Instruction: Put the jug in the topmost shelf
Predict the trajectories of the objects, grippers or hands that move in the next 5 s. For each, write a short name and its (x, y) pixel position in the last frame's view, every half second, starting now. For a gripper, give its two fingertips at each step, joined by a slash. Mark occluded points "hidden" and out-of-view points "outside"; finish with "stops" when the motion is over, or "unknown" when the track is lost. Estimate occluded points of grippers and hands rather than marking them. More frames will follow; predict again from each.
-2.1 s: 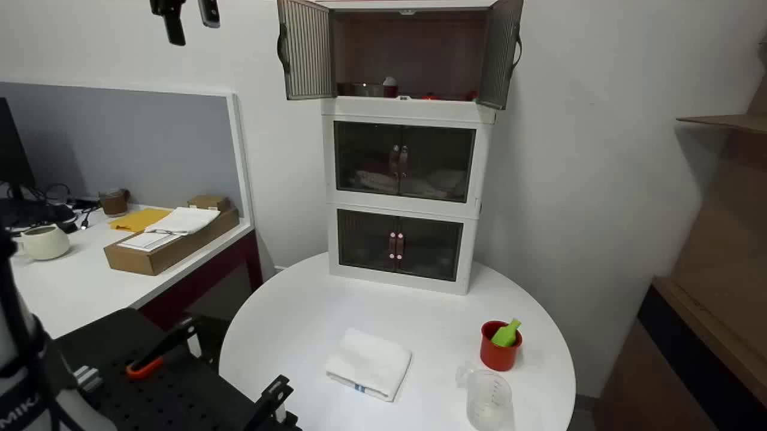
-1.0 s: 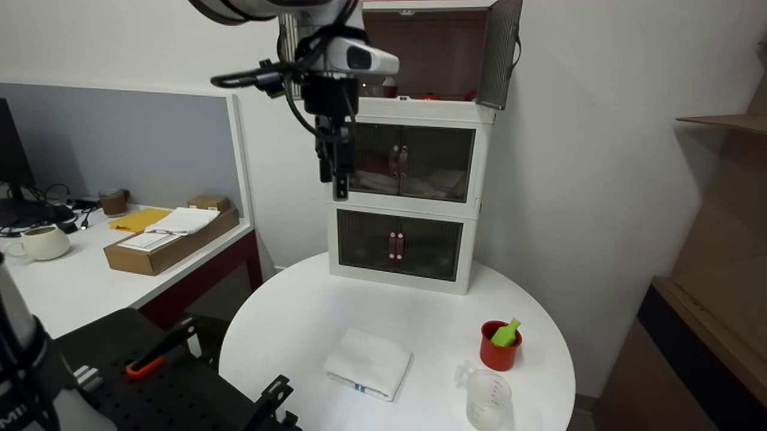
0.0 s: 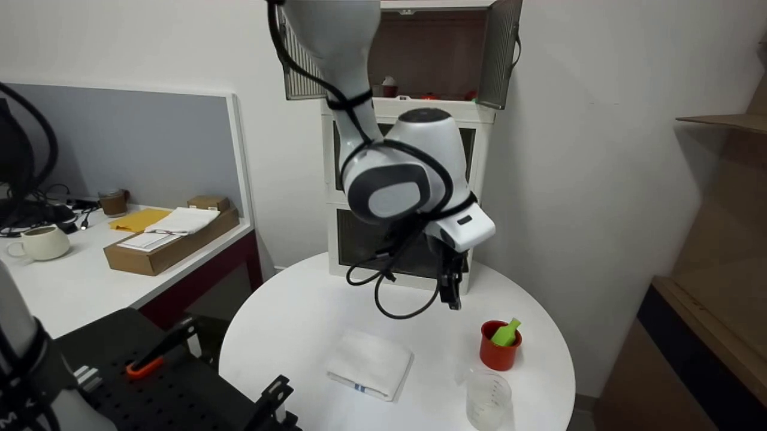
clear plastic measuring jug: (487, 397) (487, 397) (487, 397) (487, 397) (487, 397) (487, 397) (487, 397) (487, 397) (467, 389) (423, 357) (389, 296)
gripper: (457, 306)/(464, 272) (471, 362)/(491, 331) (451, 377)/(485, 358) (426, 365)/(466, 362) (436, 351)/(474, 349) (435, 356)/(473, 354) (447, 365)/(484, 361) (453, 372)/(481, 368) (455, 370)/(465, 368) (396, 340)/(404, 337) (364, 283)/(369, 280)

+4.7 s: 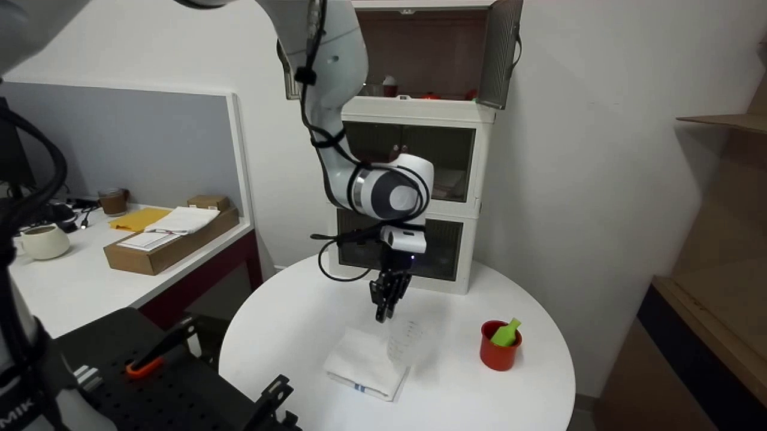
clear plastic measuring jug: (405, 341) (380, 274) (362, 182) (384, 110) (416, 56) (418, 66) (419, 75) (417, 82) stops
gripper: (383, 322)/(390, 319) (356, 261)/(360, 259) (331, 171)/(332, 174) (359, 60)/(356, 63) (398, 55)/(395, 52) (406, 65)/(404, 59) (401, 77)/(400, 71) (399, 87)/(398, 81) (401, 89)/(400, 83) (400, 95)/(396, 79) (384, 80)/(379, 60)

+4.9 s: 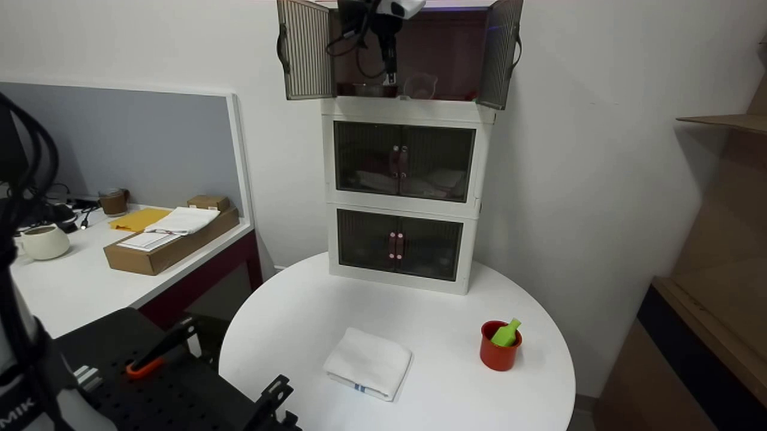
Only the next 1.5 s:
gripper: (392, 82)/(387, 61) (361, 80)/(357, 70) (303, 83)/(295, 89) (256, 117)/(236, 121)

